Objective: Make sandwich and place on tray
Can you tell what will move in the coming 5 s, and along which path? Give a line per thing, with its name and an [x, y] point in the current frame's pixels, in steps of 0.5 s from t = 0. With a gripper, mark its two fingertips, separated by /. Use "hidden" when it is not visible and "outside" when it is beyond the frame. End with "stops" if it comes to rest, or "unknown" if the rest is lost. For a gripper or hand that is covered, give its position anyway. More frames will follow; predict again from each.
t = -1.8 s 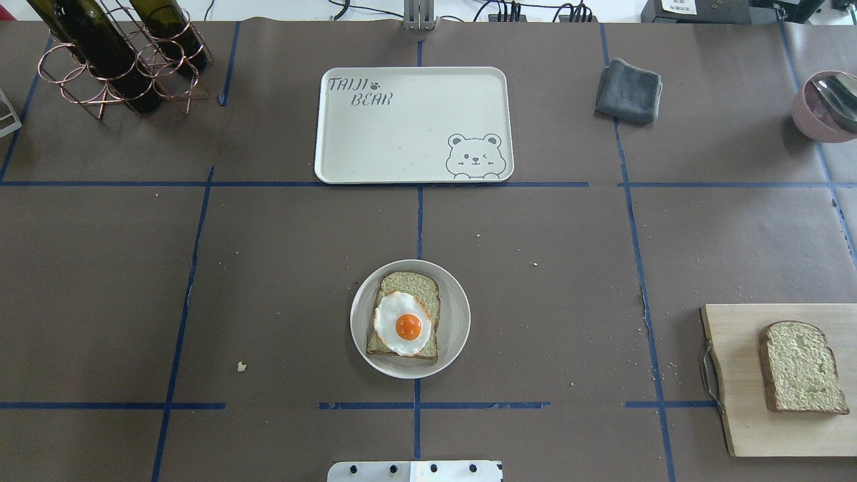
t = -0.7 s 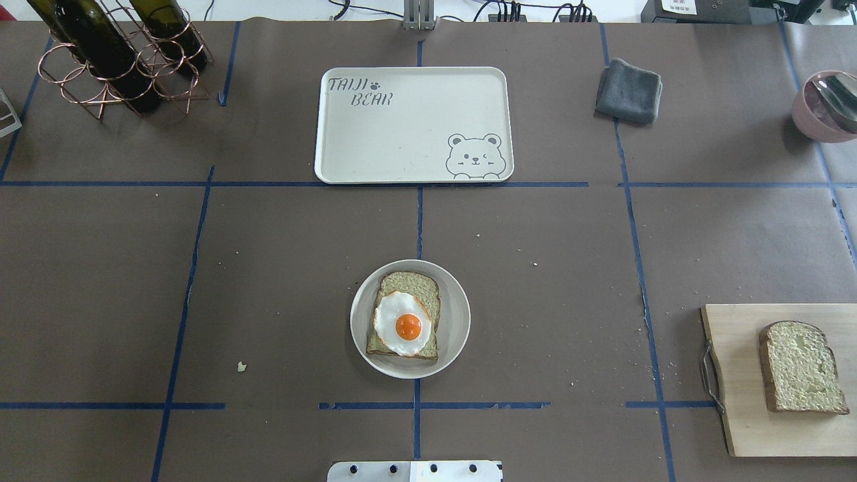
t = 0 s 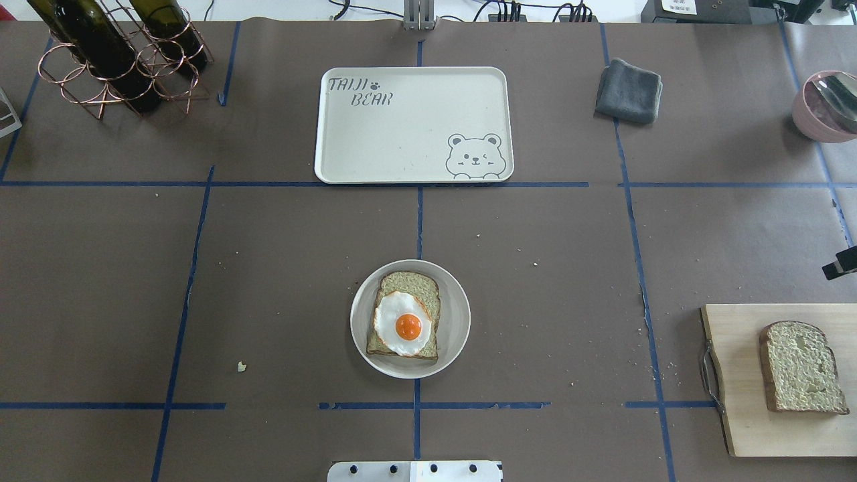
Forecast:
plain bread slice: [802, 367] [802, 367] [802, 367] [802, 367] [795, 369] [786, 370] [773, 367] [720, 337] [642, 297] [554, 270] [490, 282]
robot's right gripper: [811, 298]/outside [805, 331]/[850, 337] [809, 348]/[845, 356] [824, 360]/[840, 363] [835, 368]/[836, 368] [825, 367]/[826, 367] [806, 357]/[807, 357] [759, 329]/[760, 329] [665, 270]/[666, 270] [513, 261]/[514, 262] [441, 276]/[442, 277]

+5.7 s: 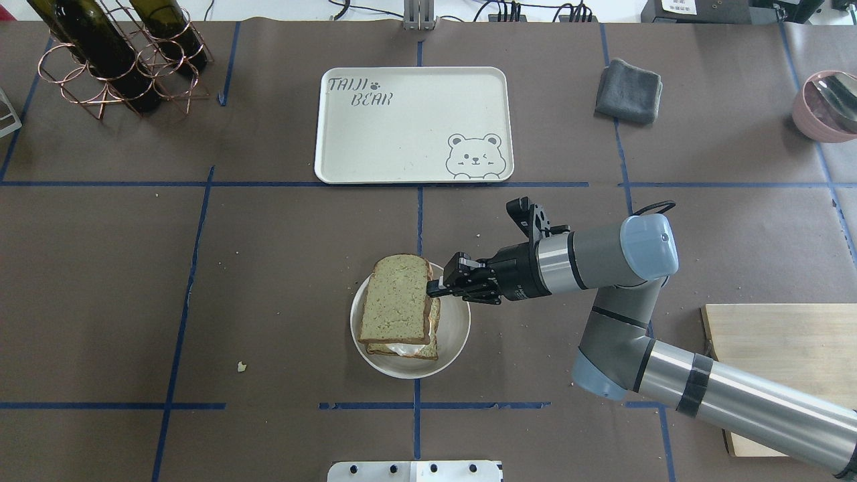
plain bread slice: [396, 300] [403, 307] [407, 308] [410, 307] [410, 307] [410, 307] [410, 307] [410, 307] [410, 307] [415, 295] [432, 262]
round white plate: [410, 319] [410, 319] [410, 319] [410, 319] [410, 319] [410, 319] [410, 319] [410, 319] [410, 319] [416, 308] [433, 276]
bread slice with egg topping: [404, 316] [404, 316] [404, 316] [404, 316] [404, 316] [404, 316] [404, 316] [404, 316] [404, 316] [410, 306] [428, 276]
fried egg: [403, 323] [403, 323] [403, 323] [403, 323] [403, 323] [403, 323] [403, 323] [403, 323] [403, 323] [409, 312] [428, 281]
robot's left gripper: outside outside outside [15, 220]/[54, 221] [223, 277]/[261, 266] [317, 311]/[342, 303] [336, 316]/[355, 310] [343, 321]/[362, 315] [345, 326]/[363, 321] [353, 335]/[368, 332] [366, 334]/[369, 333]
robot's right gripper: [432, 291]/[432, 291] [438, 295]/[440, 297] [443, 287]/[457, 297] [531, 230]/[559, 257] [644, 200]/[672, 227] [711, 228]/[743, 238] [733, 222]/[766, 226] [751, 219]/[787, 214] [781, 209]/[821, 196] [798, 205]/[839, 191] [800, 206]/[841, 193]

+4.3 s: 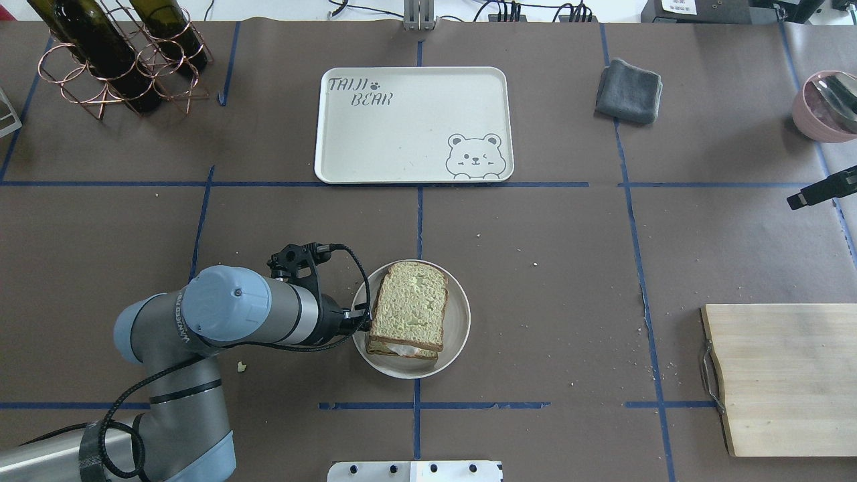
plain bread slice: [410, 307] [426, 274] [443, 240] [459, 207] [450, 167] [438, 126] [434, 112] stops
round white plate: [410, 319] [427, 287] [445, 255] [462, 223] [452, 183] [440, 141] [436, 128] stops
bread slice with egg topping: [404, 316] [422, 286] [440, 257] [458, 227] [448, 187] [436, 146] [432, 133] stops
fried egg: [403, 323] [421, 291] [440, 260] [458, 229] [450, 187] [440, 145] [436, 132] stops
robot's left gripper: [351, 333]/[368, 329] [362, 335]/[364, 334] [384, 324]/[386, 322] [416, 265]/[417, 263] [418, 188]/[420, 186] [406, 167]/[407, 165] [404, 166]/[405, 164] [403, 163]/[404, 161] [403, 162]/[405, 159] [379, 179]/[402, 147] [285, 216]/[326, 187]
robot's right gripper: [796, 205]/[836, 191] [800, 206]/[840, 192] [801, 207]/[841, 193] [806, 212]/[847, 198] [814, 222]/[855, 207] [814, 223]/[855, 208] [814, 223]/[855, 208] [814, 223]/[855, 208] [815, 223]/[856, 209] [815, 223]/[856, 209] [835, 212]/outside

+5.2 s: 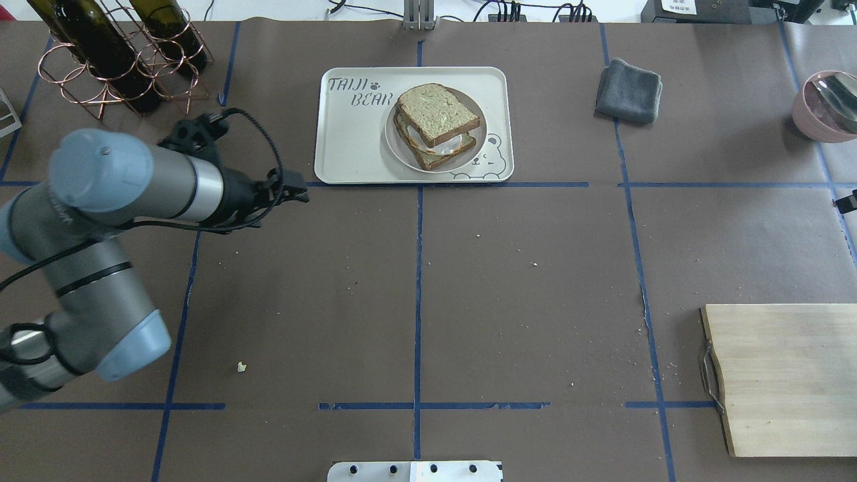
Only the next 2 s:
robot's left gripper: [230, 226]/[276, 208] outside/[40, 202] outside outside outside
robot's right gripper: [849, 205]/outside outside outside outside outside

